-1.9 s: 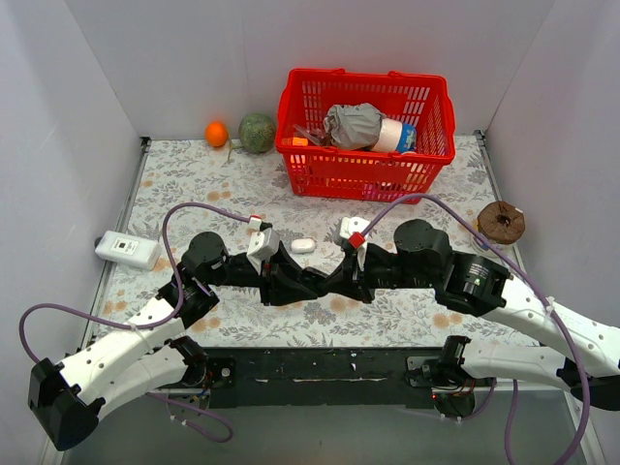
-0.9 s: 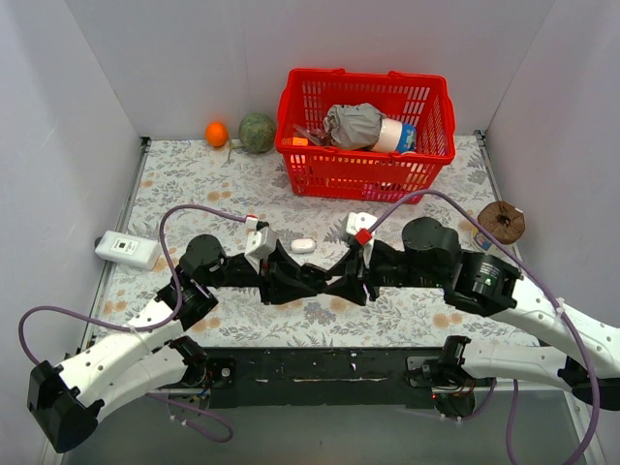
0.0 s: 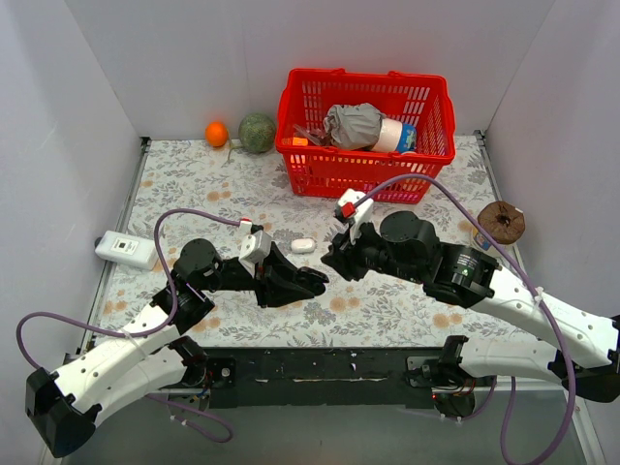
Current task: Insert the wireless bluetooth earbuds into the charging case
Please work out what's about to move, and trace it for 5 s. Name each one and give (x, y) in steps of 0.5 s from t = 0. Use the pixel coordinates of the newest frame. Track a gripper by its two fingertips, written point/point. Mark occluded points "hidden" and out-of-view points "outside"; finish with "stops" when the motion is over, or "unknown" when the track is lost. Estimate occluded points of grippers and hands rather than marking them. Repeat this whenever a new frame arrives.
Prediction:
black charging case: (313, 278) (312, 279) (304, 268) (280, 228) (265, 226) (262, 229) (259, 232) (259, 232) (259, 232) hidden (259, 232)
robot's left gripper: (315, 283)/(314, 294) (315, 281)/(315, 292) (314, 273)/(315, 283) (268, 228)/(276, 228) (266, 228)/(272, 225) (258, 238)/(269, 234) (220, 228)/(250, 216) (241, 244)/(261, 224) (269, 230)/(285, 221) (257, 238)/(281, 230) (236, 248)/(268, 238)
robot's right gripper: (321, 257)/(328, 249) (315, 267)/(321, 257) (323, 262)/(331, 252) (351, 268)/(361, 262) (345, 270)/(354, 264) (344, 271)/(353, 265) (344, 270)/(353, 264) (348, 269)/(362, 262) (344, 277)/(345, 276) (320, 267)/(320, 267) (316, 252)/(316, 252)

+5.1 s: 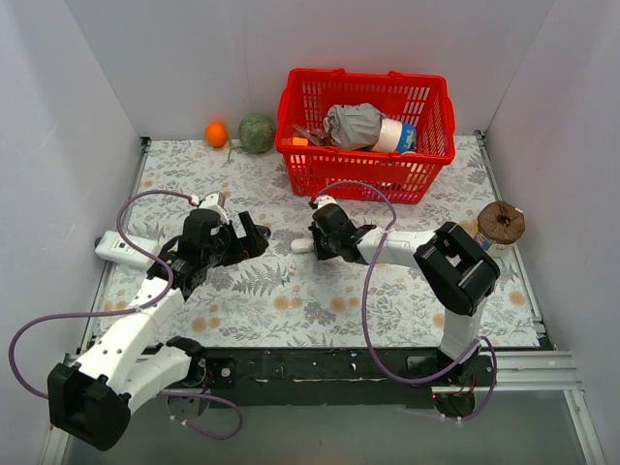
white charging case: (302, 246) (299, 244) (295, 243) (294, 243) (294, 243) hidden hidden hidden (314, 246) (318, 242) (325, 239)
robot's left gripper: (236, 252)/(267, 242) (235, 259)/(266, 250) (237, 261)/(268, 252) (234, 258)/(265, 249) (233, 257)/(263, 247) (232, 257)/(263, 247) (232, 259)/(263, 249) (248, 259)/(278, 252) (293, 241)/(322, 249) (292, 244)/(319, 259) (297, 243)/(322, 263)
robot's right gripper: (317, 251)/(317, 251) (311, 244)/(311, 244) (308, 235)/(308, 235) (292, 221)/(292, 221) (276, 235)/(276, 235) (285, 240)/(285, 240) (303, 252)/(303, 252) (306, 222)/(312, 218) (353, 250)/(360, 246) (359, 264)/(366, 260) (361, 266)/(367, 262)

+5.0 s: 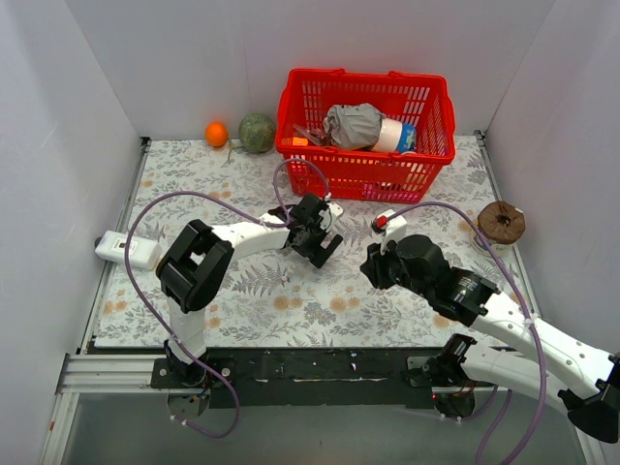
white charging case: (325, 239) (325, 238) (325, 237) (315, 248) (304, 261) (302, 262) stops
robot's left gripper: (297, 243)/(322, 263) (299, 241)/(322, 259) (303, 243)/(321, 258) (297, 240)/(317, 253) (299, 253)/(313, 275) stops
robot's right gripper: (361, 266)/(367, 262) (362, 267)/(368, 263) (363, 267)/(369, 263) (359, 253)/(368, 248) (323, 253)/(340, 239) (306, 263)/(322, 247) (303, 267)/(319, 253) (303, 264)/(319, 252) (296, 260)/(312, 248) (294, 261)/(311, 250) (298, 256)/(315, 246)

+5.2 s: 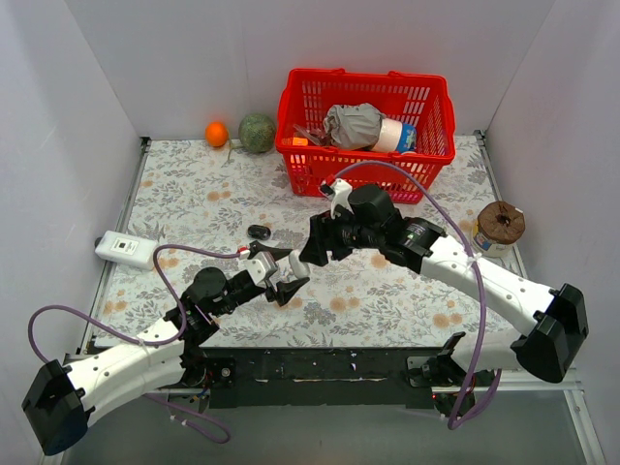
white charging case: (299, 264) (298, 263) (296, 261) (298, 262) (299, 264) (300, 267) (300, 269) (311, 274) (329, 281) (333, 281) (336, 282)
robot's left gripper: (294, 252)/(309, 277) (292, 250)/(308, 274) (292, 249)/(308, 273) (290, 247)/(307, 272) (294, 251)/(309, 277) (296, 257)/(310, 282) (295, 257)/(309, 282) (288, 248)/(313, 276) (273, 249)/(305, 256) (267, 261)/(297, 263) (260, 265)/(291, 263)
robot's right gripper: (301, 255)/(318, 246) (298, 259)/(314, 250) (297, 261)/(312, 253) (301, 255)/(316, 248) (295, 257)/(307, 250) (297, 262)/(302, 259) (299, 267)/(301, 266) (312, 259)/(313, 258) (335, 277)/(337, 277) (334, 276)/(337, 277) (341, 281)/(351, 283)

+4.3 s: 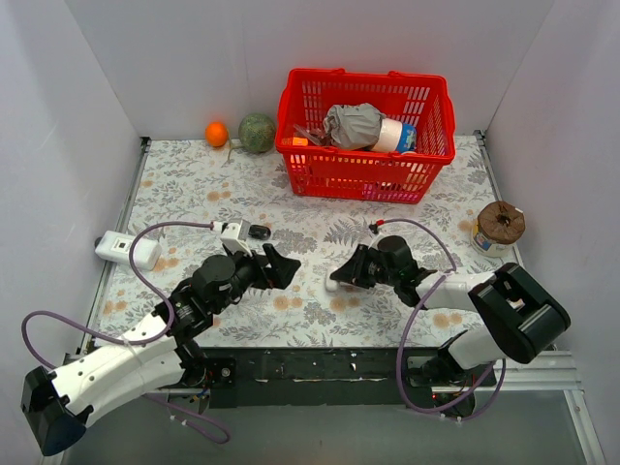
robot's left gripper: (270, 258)/(299, 261) (264, 264)/(294, 264) (256, 265)/(287, 260) (257, 265)/(286, 259) (257, 267)/(286, 261) (264, 274)/(295, 271) (290, 257)/(324, 246) (309, 278)/(343, 273) (307, 275)/(341, 271) stops
robot's right gripper: (334, 275)/(336, 276) (334, 277)/(345, 280) (353, 290)/(353, 290) (330, 285)/(330, 285) (327, 275)/(327, 275) (343, 256)/(343, 256) (371, 233)/(378, 233) (390, 242)/(399, 242) (393, 254)/(401, 254) stops

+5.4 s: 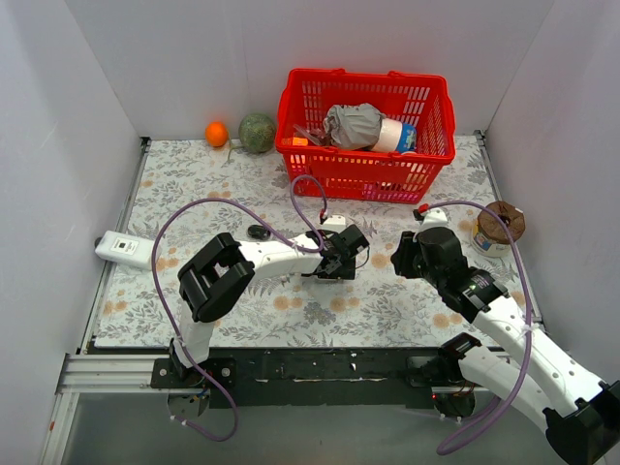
white charging case: (326, 273) (326, 273) (322, 270) (312, 268) (303, 272) (300, 269) stops
robot's left gripper: (311, 271)/(341, 273) (314, 271)/(337, 272) (305, 267)/(330, 270) (306, 274)/(321, 297) (302, 259)/(317, 285) (297, 254)/(313, 280) stops
robot's right gripper: (393, 257)/(401, 256) (393, 256)/(402, 255) (390, 247)/(398, 247) (346, 244)/(364, 231) (317, 264)/(334, 247) (298, 269)/(317, 254) (298, 266)/(318, 252) (307, 257)/(327, 244) (303, 254)/(321, 240) (301, 259)/(311, 251) (305, 256)/(305, 256)

